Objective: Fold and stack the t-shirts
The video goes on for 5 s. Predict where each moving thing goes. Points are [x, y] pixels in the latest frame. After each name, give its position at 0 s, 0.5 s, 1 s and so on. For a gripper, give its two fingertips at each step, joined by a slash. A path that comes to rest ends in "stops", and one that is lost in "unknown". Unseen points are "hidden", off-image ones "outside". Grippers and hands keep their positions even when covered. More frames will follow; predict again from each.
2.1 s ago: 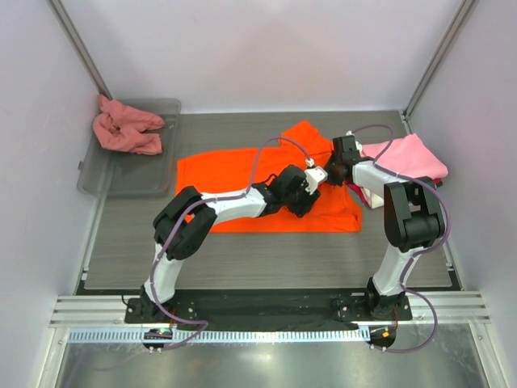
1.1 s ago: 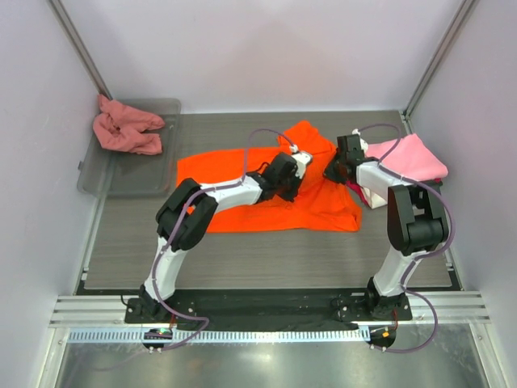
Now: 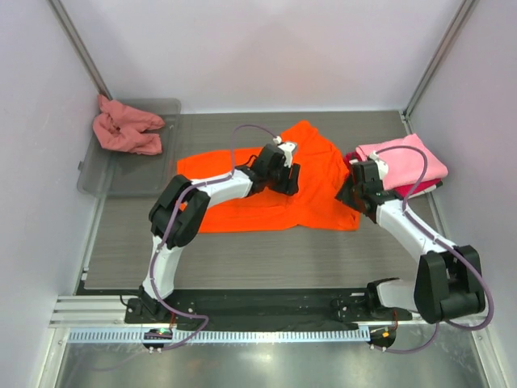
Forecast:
robot's left gripper: [286, 185]/[298, 190] [289, 186]/[300, 189] [276, 179]/[289, 182] [216, 174]/[232, 172] [192, 189]/[205, 184] [184, 191]/[195, 187] [183, 189]/[201, 181] [192, 158]/[209, 151] [184, 165]/[200, 159] [186, 166]/[195, 163] [191, 166]/[191, 166]
robot's right gripper: [339, 196]/[349, 201] [349, 217]/[352, 219] [362, 214]/[367, 218] [340, 176]/[351, 182] [301, 197]/[312, 199] [295, 223]/[305, 223] [292, 237]/[303, 236] [285, 200]/[299, 200] [304, 152]/[319, 157] [305, 130]/[320, 135] [304, 132]/[319, 135]

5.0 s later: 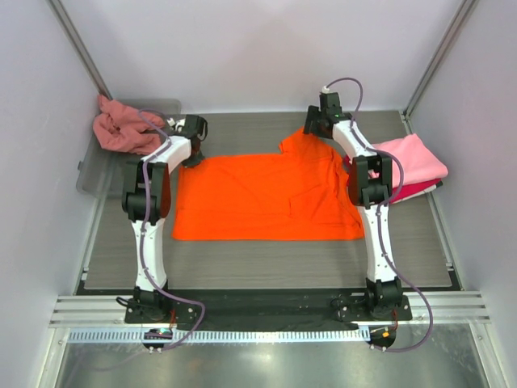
robot's left gripper: [191, 166]/[191, 166] [191, 166]/[191, 166] [191, 166]/[191, 166] [184, 162]/[197, 159] [192, 164]/[203, 160] [198, 163]/[198, 163] [185, 172]/[201, 167] [191, 168]/[191, 167] [186, 170]/[202, 164] [185, 171]/[202, 165] [184, 168]/[202, 160]
robot's right gripper: [305, 133]/[320, 135] [302, 132]/[307, 132] [307, 133]/[307, 133] [311, 116]/[311, 116] [309, 118]/[309, 118] [309, 121]/[309, 121] [313, 121]/[313, 121] [313, 121]/[313, 121] [315, 120]/[315, 120] [325, 117]/[325, 117] [330, 118]/[330, 118]

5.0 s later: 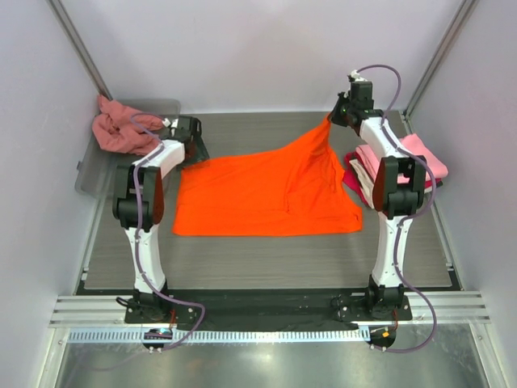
orange t-shirt: [273, 188] [273, 188] [273, 188] [273, 187] [272, 188] [268, 198] [267, 202] stops
robot's left gripper: [184, 167]/[202, 160] [187, 166]/[202, 159] [191, 165]/[191, 165] [195, 163]/[195, 163] [188, 163]/[188, 163] [191, 165]/[191, 165] [194, 161]/[194, 161] [191, 171]/[192, 170] [183, 173]/[198, 164] [178, 178]/[200, 164] [180, 180]/[201, 165]
robot's right gripper: [329, 118]/[329, 118] [326, 122]/[326, 122] [325, 121]/[325, 121] [326, 122]/[326, 122] [328, 124]/[328, 124] [323, 155]/[323, 155] [331, 176]/[331, 176] [335, 197]/[337, 198] [312, 187]/[324, 189] [268, 184]/[272, 184] [251, 188]/[256, 189]

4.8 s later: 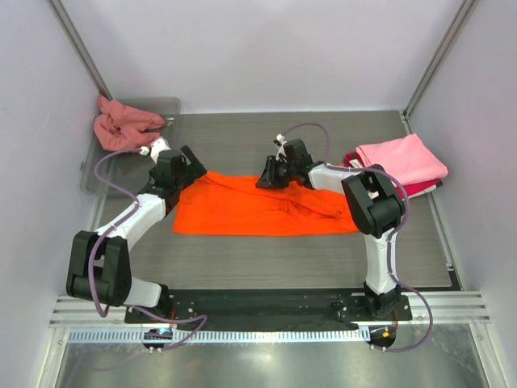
robot's left gripper: [180, 180]/[201, 165] [185, 178]/[206, 165] [219, 175]/[243, 167] [240, 185]/[258, 182] [239, 188]/[255, 186] [228, 196]/[235, 195] [213, 194]/[219, 193] [204, 194]/[222, 190] [219, 178]/[232, 176] [216, 184]/[225, 184] [218, 186]/[218, 186]
robot's right gripper: [257, 186]/[261, 187] [245, 194]/[250, 195] [256, 201]/[261, 201] [269, 180]/[269, 180] [263, 186]/[263, 186] stops

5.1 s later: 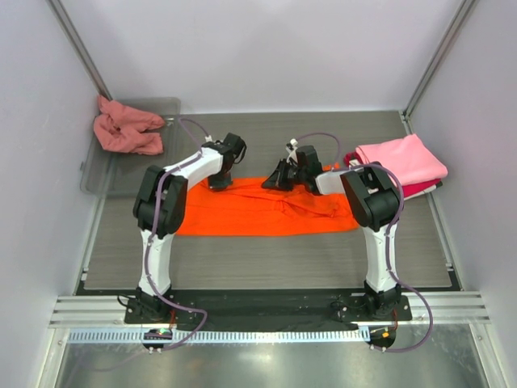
robot's left gripper: [216, 190]/[216, 190] [206, 195]/[209, 194] [182, 196]/[185, 193] [172, 201]/[190, 188] [189, 187]/[204, 181] [184, 199]/[184, 199] [165, 202]/[171, 197] [174, 196]/[188, 184] [196, 185]/[208, 175] [195, 185]/[206, 175] [192, 185]/[206, 174]
robot's right gripper: [264, 186]/[264, 186] [264, 187]/[264, 187] [264, 187]/[264, 187] [264, 186]/[264, 186] [264, 186]/[264, 186] [264, 186]/[264, 186] [264, 186]/[264, 186] [268, 186]/[272, 187] [286, 186]/[295, 188] [320, 175]/[326, 178] [323, 167]/[333, 173]

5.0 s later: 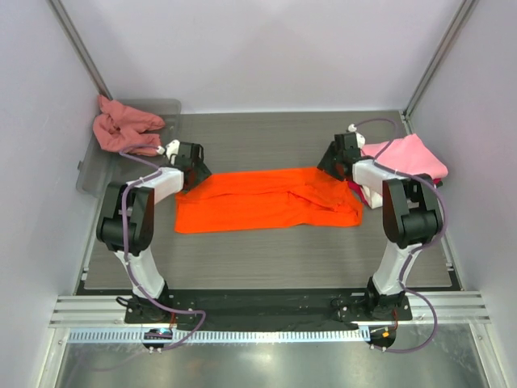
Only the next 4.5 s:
orange t-shirt: [269, 199] [269, 199] [269, 199] [269, 199] [269, 199] [269, 199] [266, 195] [272, 199] [279, 205] [279, 206]
robot's left gripper: [191, 186]/[205, 175] [210, 170]/[227, 161] [252, 173]/[269, 169] [268, 179]/[285, 177] [271, 181]/[287, 180] [232, 181]/[250, 177] [199, 191]/[215, 185] [212, 211]/[229, 206] [255, 255]/[274, 252] [247, 220]/[270, 216]
robot's right gripper: [319, 168]/[330, 173] [304, 182]/[316, 185] [307, 193]/[308, 193] [302, 210]/[315, 212] [313, 196]/[322, 198] [331, 208]/[346, 215] [327, 196]/[340, 202] [315, 157]/[326, 162] [307, 144]/[319, 148] [301, 139]/[321, 145]

